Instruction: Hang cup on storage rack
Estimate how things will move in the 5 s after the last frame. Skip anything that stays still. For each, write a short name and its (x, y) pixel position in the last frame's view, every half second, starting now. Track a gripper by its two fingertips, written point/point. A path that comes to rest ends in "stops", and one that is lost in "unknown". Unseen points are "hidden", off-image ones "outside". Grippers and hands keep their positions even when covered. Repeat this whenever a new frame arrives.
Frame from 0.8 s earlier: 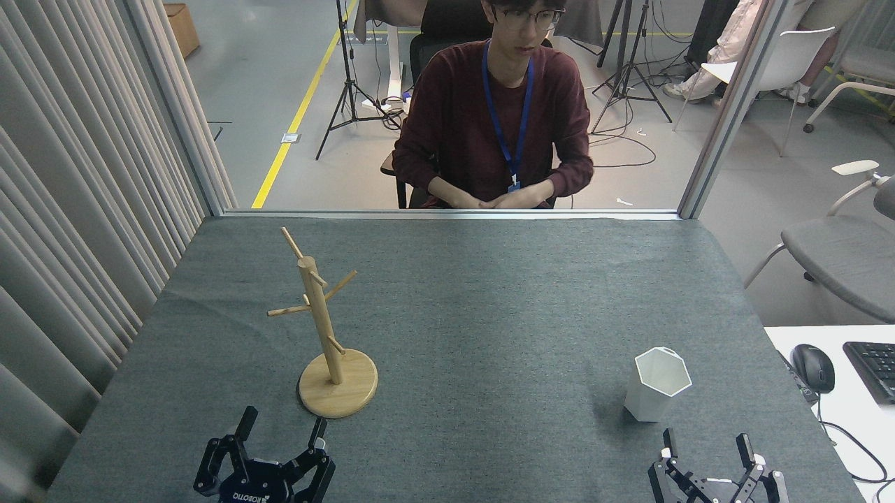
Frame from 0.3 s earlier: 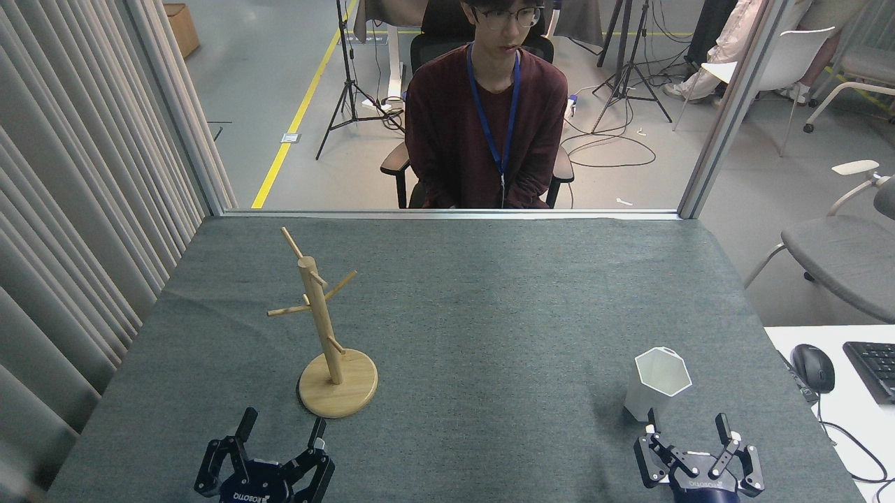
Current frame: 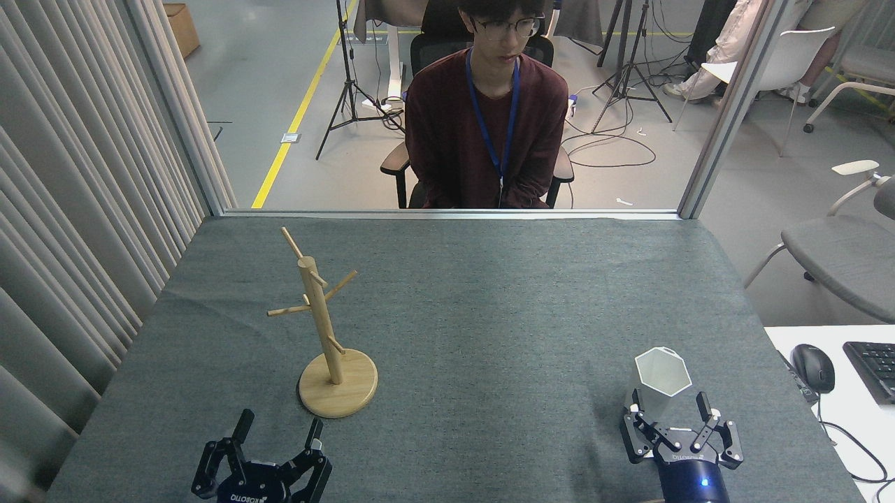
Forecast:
white hexagonal cup: (657, 384) (657, 380) (660, 377) (659, 374) (659, 357) (574, 348) (509, 391) (460, 433) (453, 440) stops
robot's left gripper: (254, 409)/(317, 416) (253, 410)/(316, 417) (252, 411)/(315, 418) (246, 410)/(310, 418) (258, 400)/(320, 409) (412, 442)/(466, 484) (435, 442)/(486, 486) (435, 435)/(487, 479) (445, 428)/(482, 458) (450, 427)/(474, 447) (449, 428)/(473, 448)
robot's right gripper: (695, 391)/(637, 390) (685, 380)/(628, 379) (693, 376)/(637, 375) (683, 366)/(630, 366) (678, 353)/(635, 354) (594, 331)/(548, 338) (525, 377)/(475, 393) (479, 419)/(428, 442) (471, 429)/(419, 454) (481, 431)/(415, 462) (529, 379)/(456, 400)

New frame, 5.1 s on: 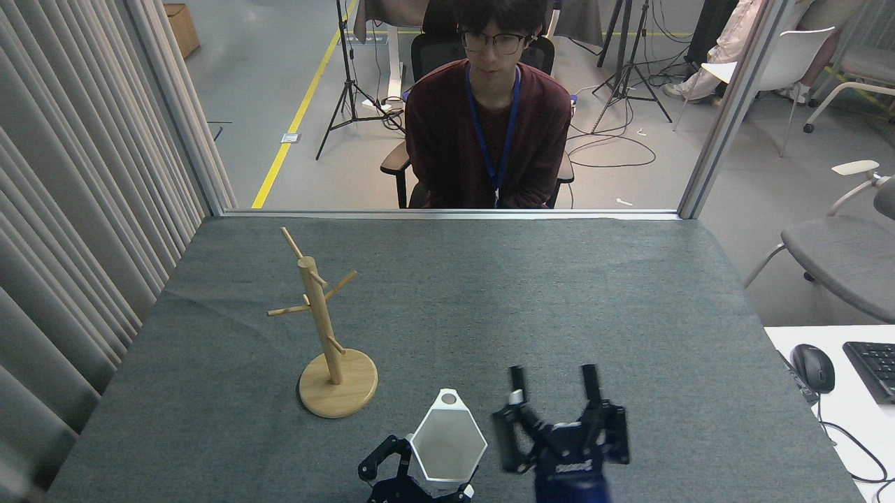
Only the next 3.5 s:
white hexagonal cup: (447, 440) (346, 391) (285, 357) (271, 339) (291, 334) (303, 342) stops
robot's left gripper: (448, 428)/(472, 449) (315, 368)/(344, 378) (240, 334)/(270, 343) (250, 324)/(278, 333) (263, 329)/(318, 353) (261, 370)/(316, 392) (219, 402)/(285, 407) (238, 408)/(303, 409)
robot's right gripper: (598, 361)/(534, 359) (694, 410)/(634, 403) (691, 407)/(631, 401) (693, 407)/(632, 401) (693, 406)/(633, 400) (693, 405)/(633, 399) (698, 407)/(636, 407) (700, 418)/(639, 420)

